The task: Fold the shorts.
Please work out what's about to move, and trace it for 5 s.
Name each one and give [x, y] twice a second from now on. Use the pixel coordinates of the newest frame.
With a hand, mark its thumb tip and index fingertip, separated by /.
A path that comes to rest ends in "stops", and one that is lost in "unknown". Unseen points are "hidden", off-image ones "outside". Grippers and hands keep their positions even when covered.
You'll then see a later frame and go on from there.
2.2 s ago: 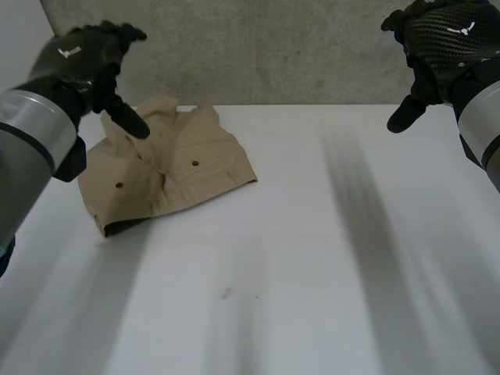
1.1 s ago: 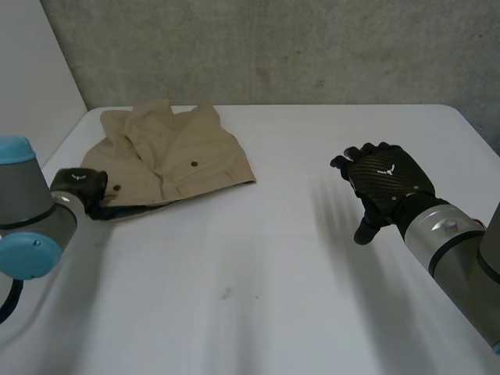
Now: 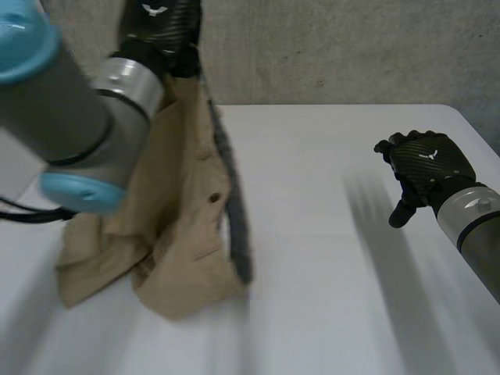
khaki shorts: [166, 211] [230, 204] [230, 205] [229, 204] [227, 198] [228, 189] [233, 186] [238, 191] [236, 210] [232, 231] [230, 230]
left robot hand: [184, 73]/[195, 63] [269, 108]/[290, 21] [194, 182]/[208, 100] [145, 250]/[152, 170] [144, 277]/[151, 210] [165, 281]/[172, 226] [178, 250]/[183, 197] [179, 221]/[183, 199] [162, 238]/[174, 215] [142, 261]/[162, 230] [131, 251]/[143, 204]
right robot hand: [395, 223]/[377, 148] [382, 241]/[361, 170] [341, 264]/[314, 200] [313, 258]/[292, 221] [315, 226]/[299, 199] [324, 186]/[311, 159] [323, 178]/[311, 151] [324, 191]/[311, 164] [334, 214]/[316, 182] [345, 238]/[322, 200] [340, 233]/[319, 194]

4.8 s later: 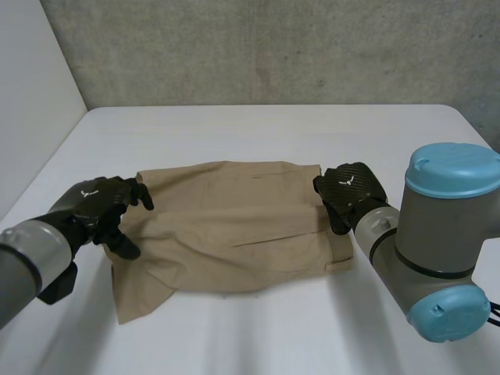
khaki shorts: [231, 230] [229, 230] [219, 220] [242, 248] [252, 247] [257, 230] [258, 225] [257, 217] stops
left robot hand: [135, 253]/[150, 207] [126, 248]/[134, 200] [116, 206]/[119, 187] [133, 246]/[139, 221] [154, 225]/[161, 204] [171, 204]/[186, 156] [176, 197]/[193, 142] [172, 168]/[185, 118] [169, 163]/[182, 106] [161, 249]/[175, 195] [146, 250]/[157, 212]
right robot hand: [340, 230]/[319, 192] [341, 235]/[320, 196] [352, 231]/[329, 195] [388, 244]/[353, 204] [371, 213]/[346, 181] [351, 190]/[334, 148] [337, 199]/[318, 149] [334, 179]/[318, 126] [359, 156]/[340, 92] [367, 238]/[349, 179] [369, 255]/[352, 205]

